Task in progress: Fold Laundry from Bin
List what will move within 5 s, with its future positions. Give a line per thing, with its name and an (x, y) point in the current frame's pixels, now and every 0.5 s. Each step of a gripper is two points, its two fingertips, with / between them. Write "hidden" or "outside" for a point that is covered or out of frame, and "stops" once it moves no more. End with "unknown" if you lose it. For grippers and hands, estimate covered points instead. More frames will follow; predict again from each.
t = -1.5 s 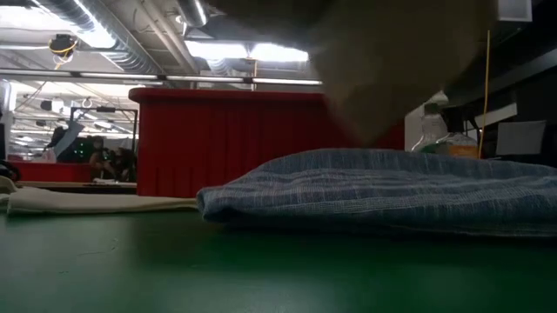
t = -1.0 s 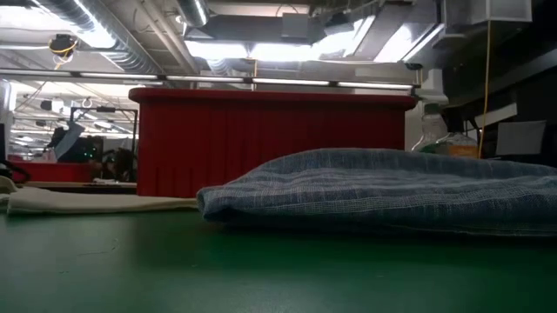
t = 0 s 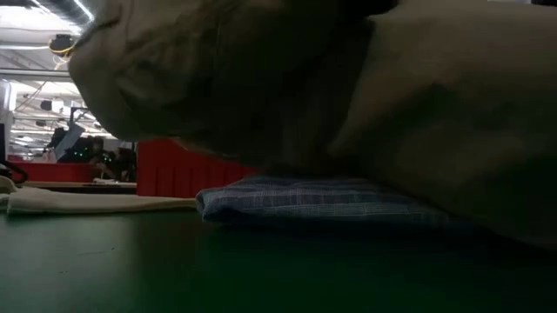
khaki shorts: (344, 100) (348, 106) (353, 112) (357, 117) (357, 117) (357, 117) (357, 119) (352, 123) (352, 125) (348, 130) (348, 130)
robot's left gripper: outside outside outside (127, 48)/(116, 37) (121, 113)/(108, 113) (132, 153)/(121, 162) (140, 172)/(131, 183) (123, 177)/(111, 188) (98, 177)/(78, 188) stops
robot's right gripper: outside outside outside outside outside outside outside outside/(412, 7) outside outside outside

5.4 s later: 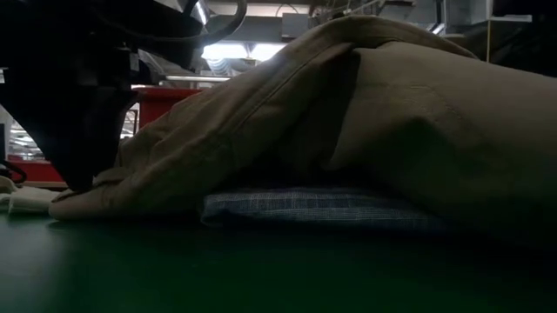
khaki shorts: (348, 130) (348, 130) (348, 130) (348, 119) (350, 115) (351, 115) (352, 115) (352, 115) (352, 116) (352, 120) (344, 120)
robot's left gripper: (101, 179)/(82, 189) (104, 180)/(85, 190) (106, 180)/(87, 190) (102, 147)/(82, 152) (84, 71)/(49, 55) (124, 88)/(106, 78) (138, 128)/(127, 123) (153, 164)/(147, 164) (167, 181)/(164, 184) (172, 221)/(172, 228) (146, 208)/(146, 208)
robot's right gripper: outside/(539, 127) outside/(526, 149) (526, 149)/(497, 146) (504, 125)/(502, 125) outside outside outside outside outside outside outside

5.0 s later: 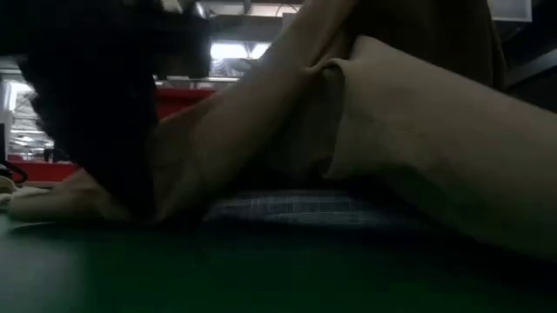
khaki shorts: (344, 120) (344, 100) (340, 97) (337, 95) (326, 91) (320, 91) (305, 94) (278, 91) (278, 96) (313, 158) (336, 186)
robot's left gripper: (146, 208)/(146, 208) outside outside outside outside outside outside outside outside outside outside

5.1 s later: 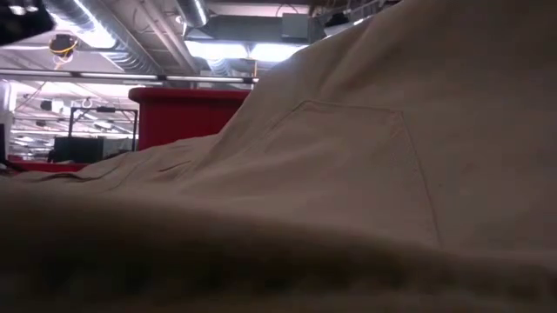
khaki shorts: (339, 187) (339, 187) (339, 187) (339, 187) (339, 187) (339, 189) (338, 192) (336, 197) (335, 201) stops
robot's left gripper: outside (101, 32)/outside (103, 33)/outside (105, 33)/outside (106, 33)/outside (107, 33)/(92, 0) (114, 35)/(102, 3) (147, 69)/(146, 51) (138, 148)/(142, 142) (127, 178)/(131, 172) (127, 179)/(131, 172)
robot's right gripper: outside outside outside/(540, 143) (553, 166)/(522, 160) (526, 159)/(503, 155) (483, 163)/(480, 162) (464, 69)/(464, 69) (489, 93)/(490, 93) (510, 114)/(510, 113) (511, 117)/(511, 116) (519, 122)/(516, 113)

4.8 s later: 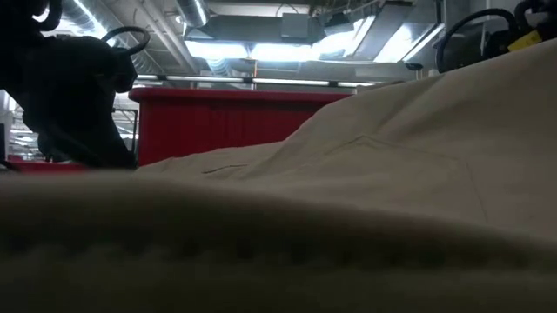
khaki shorts: (335, 203) (335, 203) (335, 203) (335, 203) (335, 203) (335, 203) (335, 203) (323, 204) (316, 205) (312, 208) (301, 204)
robot's left gripper: (127, 179)/(131, 172) (127, 178)/(132, 172) (131, 175)/(136, 168) (131, 175)/(136, 167) (131, 175)/(136, 167) (131, 175)/(136, 167) (133, 171)/(138, 161) (131, 170)/(135, 159) (108, 229)/(110, 225) (86, 227)/(86, 227) (56, 223)/(56, 223)
robot's right gripper: (515, 120)/(515, 116) (525, 100)/(518, 93) outside outside outside outside outside outside outside outside outside

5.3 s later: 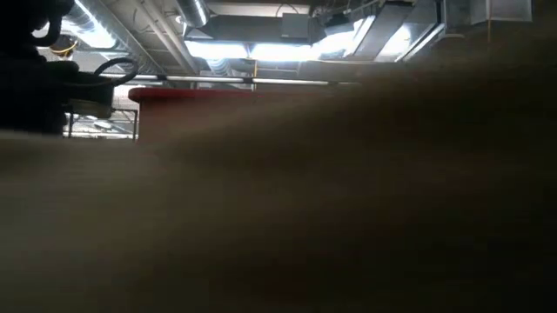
khaki shorts: (296, 196) (278, 156) stops
robot's left gripper: (28, 218)/(28, 218) (6, 206)/(3, 205) (23, 199)/(16, 192) (26, 198)/(20, 191) (28, 197)/(22, 190) (42, 137)/(36, 123) (113, 109)/(115, 97) (98, 152)/(109, 144) (108, 172)/(122, 163) (119, 166)/(126, 161) (143, 142)/(143, 142)
robot's right gripper: outside outside (555, 107)/(544, 108) (523, 165)/(515, 159) (482, 151)/(474, 145) (485, 153)/(475, 146) (485, 153)/(475, 146) (485, 153)/(475, 146) (484, 152)/(474, 146) (478, 149)/(472, 145) (455, 100)/(454, 100)

